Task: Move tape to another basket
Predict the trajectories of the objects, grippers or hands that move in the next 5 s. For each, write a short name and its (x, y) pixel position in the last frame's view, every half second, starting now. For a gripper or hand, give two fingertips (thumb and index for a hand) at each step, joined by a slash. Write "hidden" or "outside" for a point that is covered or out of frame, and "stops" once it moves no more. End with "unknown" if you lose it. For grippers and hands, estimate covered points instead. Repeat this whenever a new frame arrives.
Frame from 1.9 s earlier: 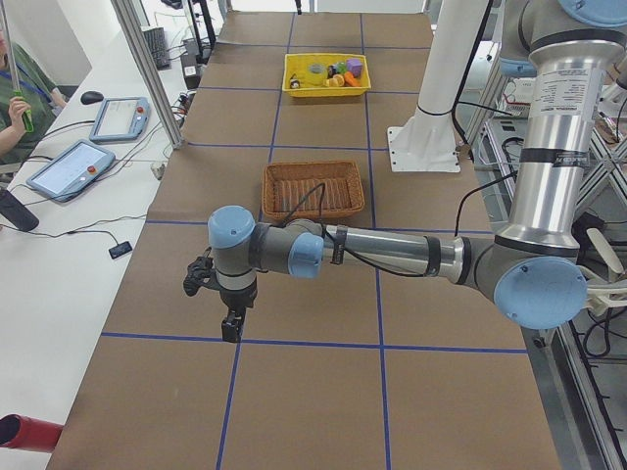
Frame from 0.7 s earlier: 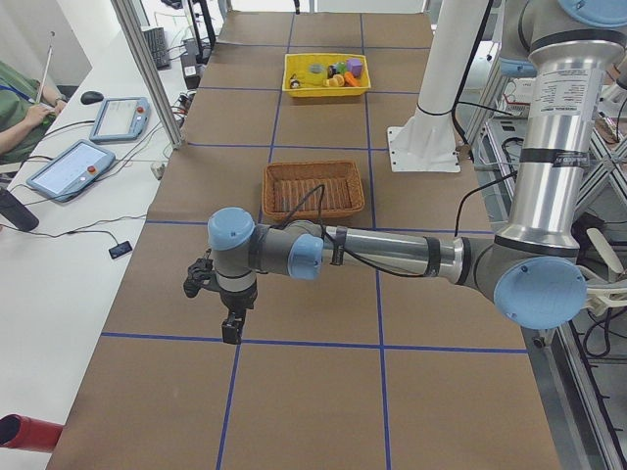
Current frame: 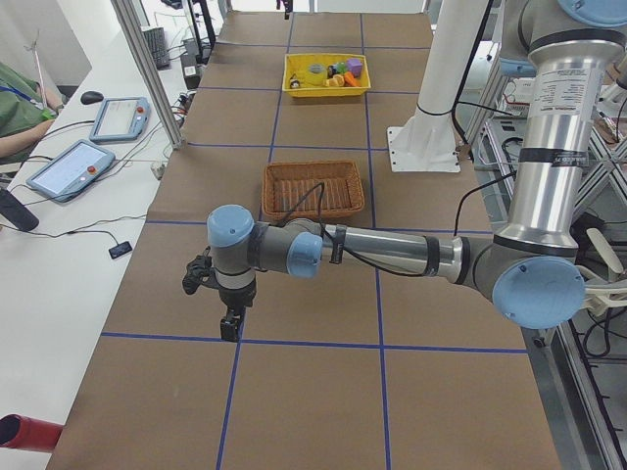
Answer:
yellow tape roll: (315, 73) (315, 73) (315, 73) (315, 73) (314, 72) (313, 72) (308, 64) (302, 54) (296, 48) (293, 50) (289, 53)
robot's left gripper: (235, 339)/(248, 308) (235, 338)/(248, 307) (235, 339)/(248, 308) (236, 340)/(249, 308) (237, 344)/(250, 312) (236, 346)/(249, 315) (236, 346)/(249, 314) (228, 332)/(243, 302) (213, 304)/(231, 277) (210, 275)/(223, 246) (229, 229)/(233, 199)
robot's right gripper: (287, 21)/(280, 12) (298, 45)/(288, 39) (308, 58)/(297, 54) (313, 66)/(302, 62) (315, 70)/(304, 66) (310, 70)/(307, 69) (309, 67)/(306, 66) (302, 54)/(300, 53) (285, 43)/(284, 42) (281, 45)/(279, 46) (296, 64)/(295, 66)

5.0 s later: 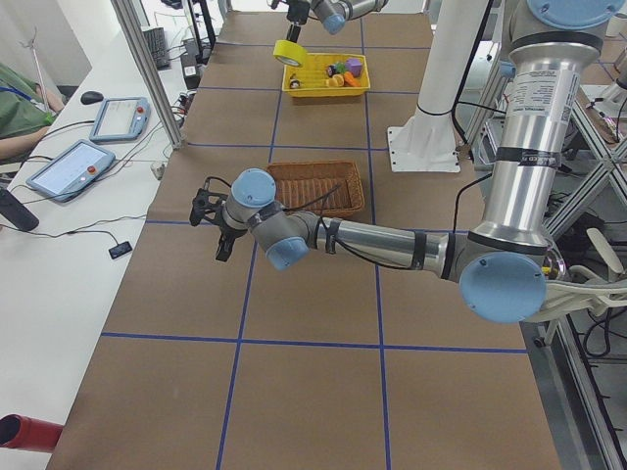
yellow tape roll: (289, 53) (309, 60) (326, 64) (331, 64) (337, 63) (341, 63) (343, 64) (344, 65) (344, 66) (345, 68) (339, 79)
robot's left gripper: (230, 225)/(234, 195) (260, 159)/(252, 131) (287, 127)/(279, 99) (308, 99)/(303, 71) (321, 81)/(315, 55) (327, 80)/(320, 55) (333, 76)/(327, 51) (338, 74)/(333, 52) (341, 63)/(338, 54) (342, 63)/(340, 57) (332, 71)/(330, 65)
robot's right gripper: (297, 65)/(296, 67) (314, 73)/(314, 76) (324, 73)/(324, 76) (326, 72)/(326, 75) (333, 73)/(333, 76) (338, 74)/(338, 77) (340, 75)/(340, 79) (340, 75)/(340, 79) (339, 72)/(338, 81) (340, 64)/(338, 81) (324, 54)/(322, 69)

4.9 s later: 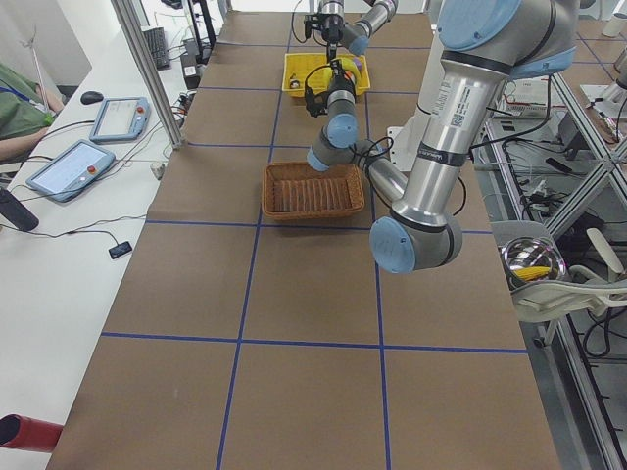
yellow tape roll: (343, 73) (322, 102) (301, 130) (282, 155) (285, 160) (291, 166) (301, 173) (311, 181) (315, 184) stops
reacher stick with green handle: (40, 76) (40, 76) (40, 76) (40, 76) (41, 77) (44, 79) (48, 83) (53, 86) (53, 89) stops
hand on the left: (45, 125)/(52, 126) (45, 125)/(52, 126) (45, 125)/(52, 126) (45, 125)/(52, 126) (46, 123)/(53, 124) (44, 118)/(51, 120) (38, 111)/(45, 114) (31, 103)/(40, 109) (29, 99)/(38, 105) stops
robot's left gripper: (338, 68)/(337, 62) (303, 96)/(302, 89) (287, 129)/(286, 123) (285, 144)/(284, 138) (286, 152)/(285, 145) (299, 158)/(299, 152) (318, 163)/(318, 159) (318, 176)/(318, 169) (307, 179)/(307, 161) (279, 195)/(284, 177) (249, 253)/(259, 229)
robot's right gripper: (331, 58)/(329, 74) (293, 41)/(292, 51) (268, 26)/(267, 29) (258, 21)/(256, 17) (265, 18)/(262, 11) (281, 20)/(278, 11) (293, 23)/(289, 14) (299, 22)/(295, 13) (303, 22)/(299, 13) (299, 21)/(295, 12) (299, 14)/(296, 5)

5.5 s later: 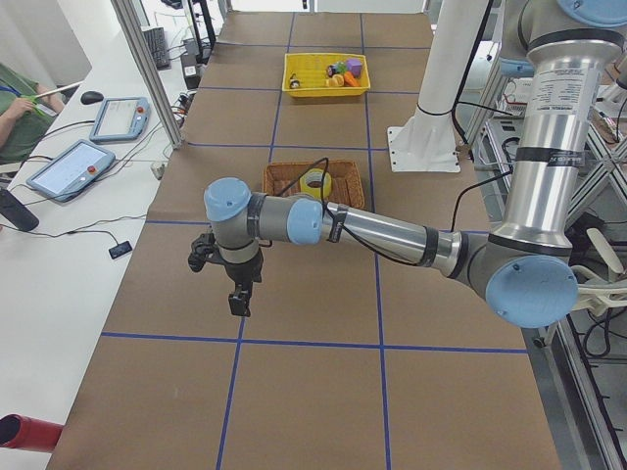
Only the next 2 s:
robot's left gripper: (245, 311)/(256, 280) (272, 353)/(279, 318) (276, 347)/(283, 312) stops

